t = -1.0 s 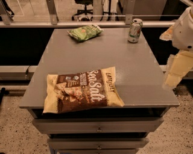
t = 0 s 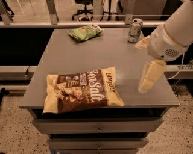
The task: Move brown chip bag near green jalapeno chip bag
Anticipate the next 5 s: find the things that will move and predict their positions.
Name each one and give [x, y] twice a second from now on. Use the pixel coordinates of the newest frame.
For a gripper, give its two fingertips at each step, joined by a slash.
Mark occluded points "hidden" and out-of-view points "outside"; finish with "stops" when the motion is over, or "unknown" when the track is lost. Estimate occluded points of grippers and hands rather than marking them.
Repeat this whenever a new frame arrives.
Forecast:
brown chip bag: [82, 91] [82, 91] [82, 91] [81, 92] [80, 97] [79, 92] [92, 76] [103, 69] [107, 63] [112, 45] [115, 30]
robot gripper: [142, 91]/[136, 46] [127, 95]/[122, 53] [113, 99]/[108, 59] [101, 101]/[97, 68] [93, 99]/[91, 79] [93, 94]/[93, 82] [105, 75]/[106, 69] [115, 67]/[116, 61] [119, 62]/[120, 57] [122, 45]/[123, 41] [124, 29]/[125, 26]

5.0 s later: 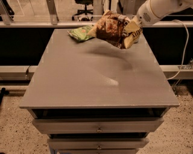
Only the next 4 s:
brown chip bag: [115, 30] [113, 26] [105, 29] [103, 31] [103, 34] [104, 35] [104, 36] [105, 37] [105, 37]
robot gripper: [124, 29]/[125, 26] [121, 26]/[122, 23] [113, 28]/[113, 25] [110, 31]/[110, 27] [109, 35]/[109, 31] [109, 39]/[110, 35] [109, 42]/[111, 35] [110, 44]/[112, 32] [111, 45]/[113, 29]

